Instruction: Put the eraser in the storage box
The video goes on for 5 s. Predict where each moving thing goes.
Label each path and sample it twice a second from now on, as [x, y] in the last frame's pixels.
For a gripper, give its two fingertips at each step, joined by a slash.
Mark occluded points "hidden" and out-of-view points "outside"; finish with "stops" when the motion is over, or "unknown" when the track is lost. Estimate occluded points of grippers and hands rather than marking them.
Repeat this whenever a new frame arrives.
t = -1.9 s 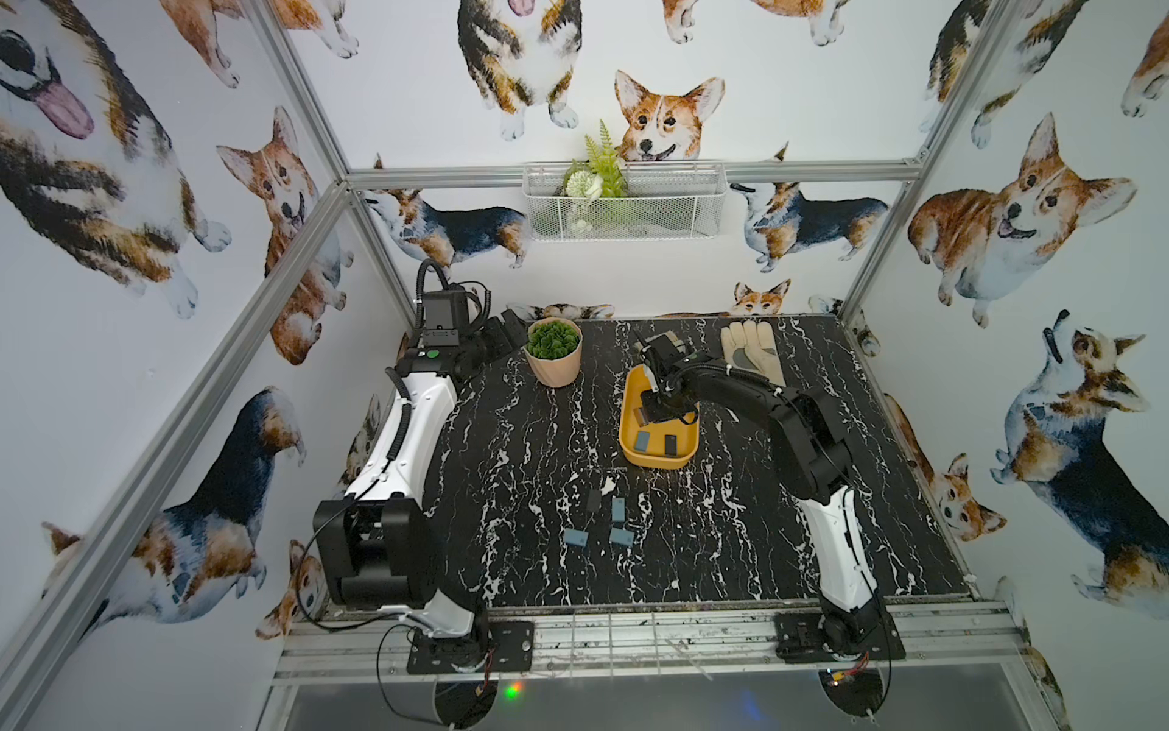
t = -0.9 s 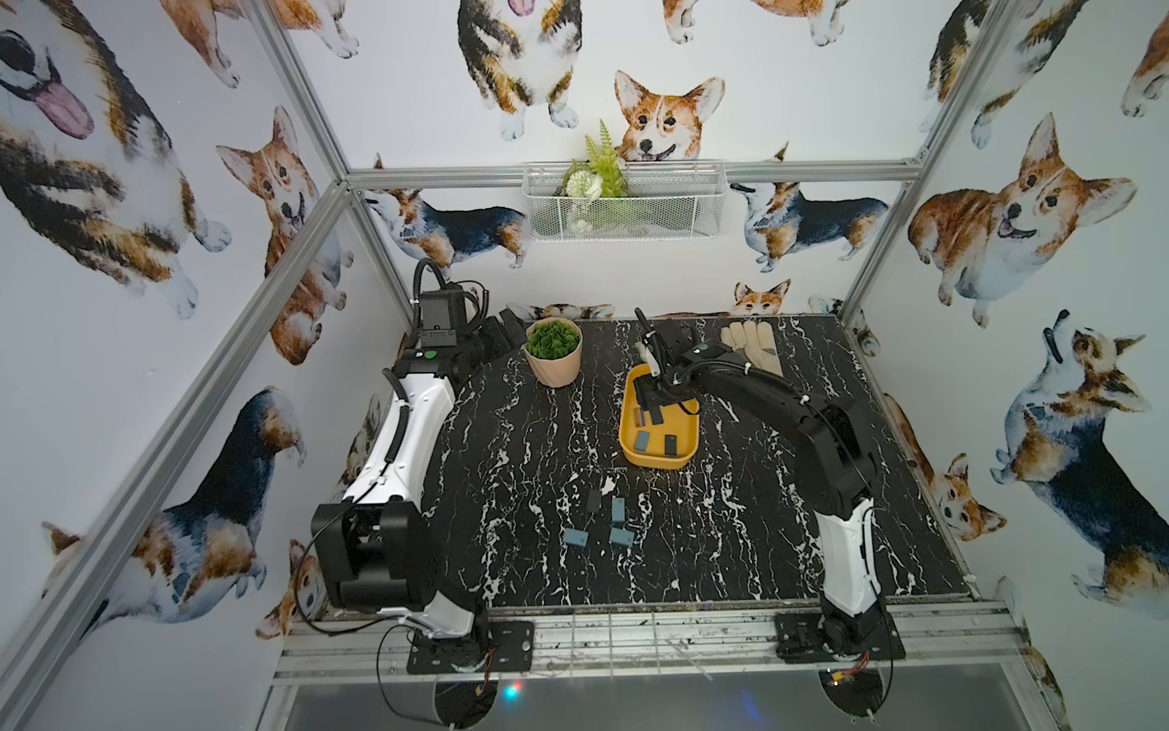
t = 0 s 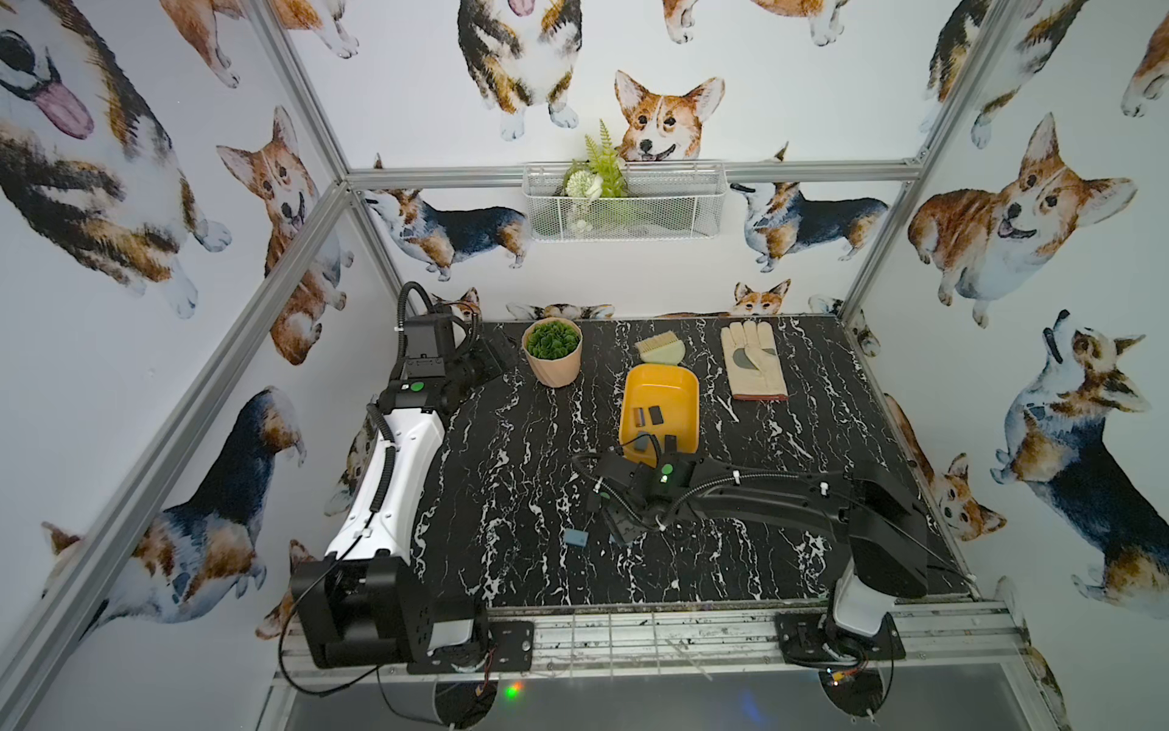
robot's left gripper: [479, 364]/[517, 343] [475, 369]/[511, 347] [474, 370]/[511, 348] [473, 370]/[509, 348] [472, 371]/[508, 349] [472, 367]/[508, 344] [474, 348]/[508, 324] stops
robot's right gripper: [614, 525]/[644, 507] [605, 523]/[634, 508] [609, 519]/[634, 507] [608, 517]/[628, 508] [615, 514]/[624, 509] [632, 444]/[642, 441] [664, 415]/[673, 414] [660, 405]/[670, 404] [665, 412]/[675, 411] stops

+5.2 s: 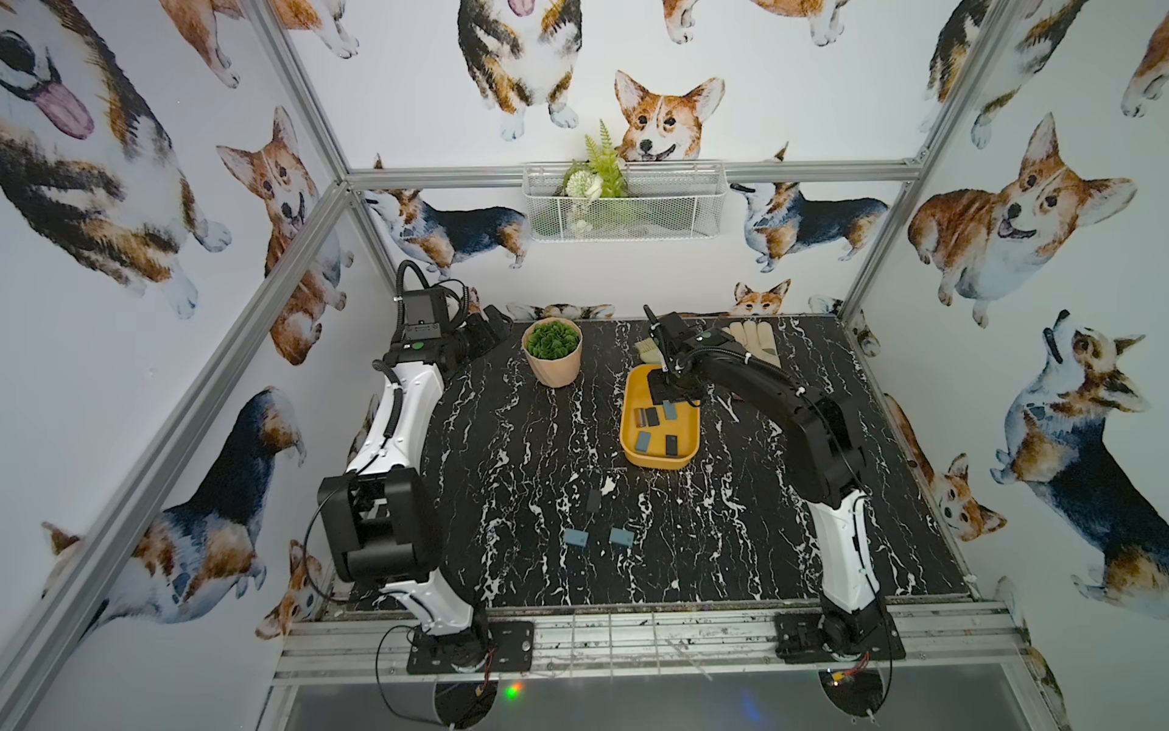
robot's left gripper: [479, 345]/[511, 321] [474, 349]/[507, 324] [470, 370]/[504, 345] [467, 373]/[502, 348] [464, 375]/[500, 350] [464, 376]/[499, 351] [464, 366]/[499, 341] [467, 349]/[499, 323] stops
robot's right gripper: [653, 398]/[677, 395] [634, 479]/[657, 460] [618, 553]/[636, 526] [610, 552]/[627, 526] [618, 546]/[632, 526] [622, 539]/[628, 530] [637, 433]/[646, 428] [645, 400]/[653, 397] [640, 388]/[648, 386] stops

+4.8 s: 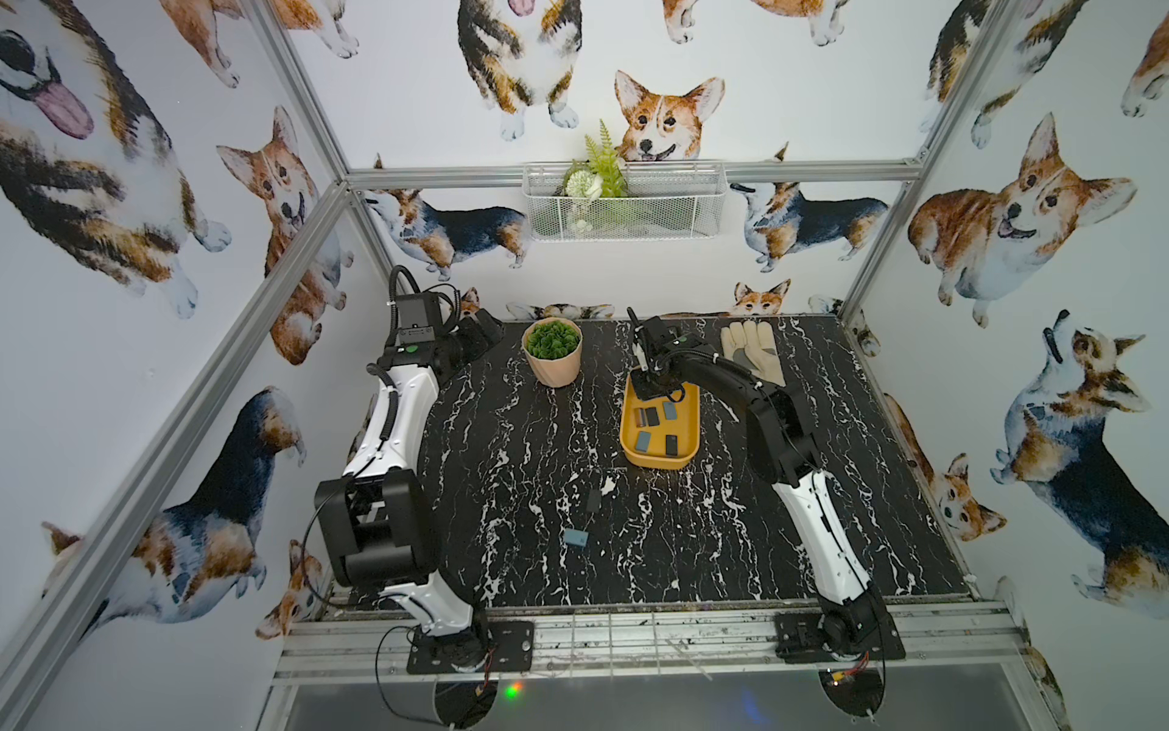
robot's left gripper: [471, 351]/[503, 325] [471, 351]/[503, 325] [467, 346]/[500, 320] [450, 365]/[484, 338] [437, 372]/[465, 344] stops
robot's right gripper: [639, 393]/[648, 391] [636, 394]/[654, 390] [627, 399]/[653, 390] [598, 491]/[627, 479] [583, 506]/[612, 497] [583, 514]/[612, 505] [584, 509]/[611, 501] [589, 509]/[603, 504] [587, 509]/[603, 502] [581, 504]/[601, 495] [589, 499]/[597, 496]

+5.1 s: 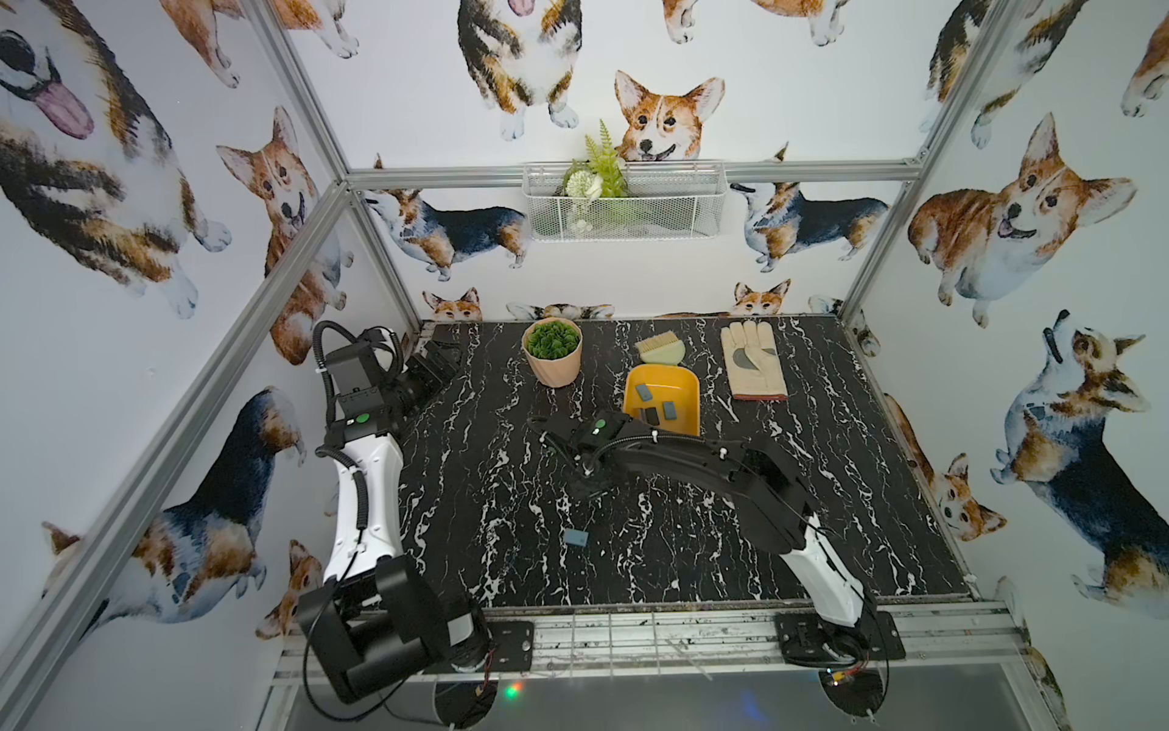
robot's left gripper: [437, 376]/[462, 347] [440, 375]/[462, 346] [448, 357]/[472, 328] [463, 348]/[488, 321] [467, 348]/[492, 322] [468, 349]/[493, 322] [469, 349]/[493, 323] [467, 345]/[492, 319] [450, 359]/[478, 330] [433, 384]/[459, 352] [426, 394]/[452, 360]
robot's right gripper: [587, 488]/[596, 485] [621, 412]/[629, 410] [658, 392]/[666, 392] [660, 385]/[667, 385] [658, 385]/[665, 385] [658, 387]/[668, 387] [653, 389]/[671, 389] [643, 393]/[667, 390] [600, 513]/[621, 489] [571, 547]/[588, 520] [568, 556]/[584, 530]

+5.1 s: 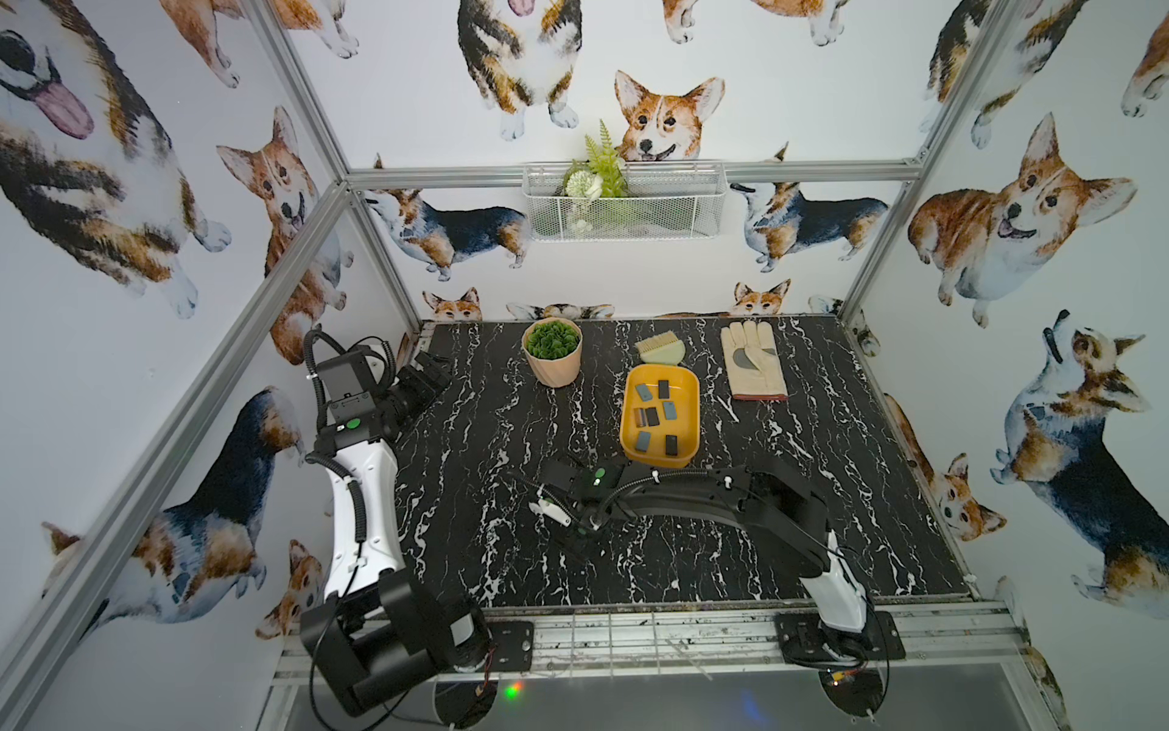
robot's left gripper: [425, 395]/[451, 361] [421, 399]/[447, 365] [421, 401]/[447, 367] [424, 393]/[447, 359] [450, 350]/[474, 320] [473, 329]/[497, 301] stops
robot's right gripper: [569, 555]/[584, 530] [570, 553]/[583, 530] [573, 541]/[579, 532] [596, 465]/[602, 458] [657, 413]/[665, 411] [670, 413]/[678, 412] [671, 394]/[679, 393] [679, 393]/[687, 392] [674, 391]/[683, 390] [669, 388]/[690, 387] [682, 363]/[723, 363]

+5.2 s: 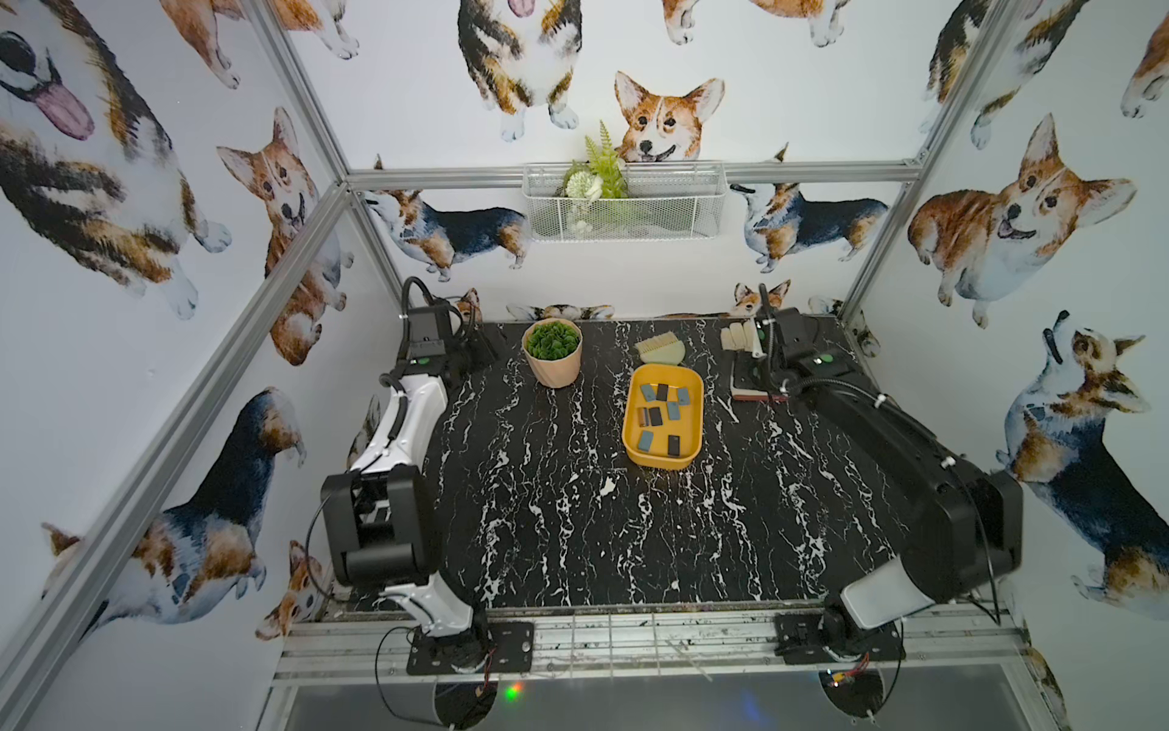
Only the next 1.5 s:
robot's left gripper: [472, 356]/[508, 337] [457, 407]/[503, 402] [450, 406]/[497, 399] [477, 421]/[522, 421]
robot's right gripper: [722, 367]/[766, 372] [790, 422]/[837, 431] stops

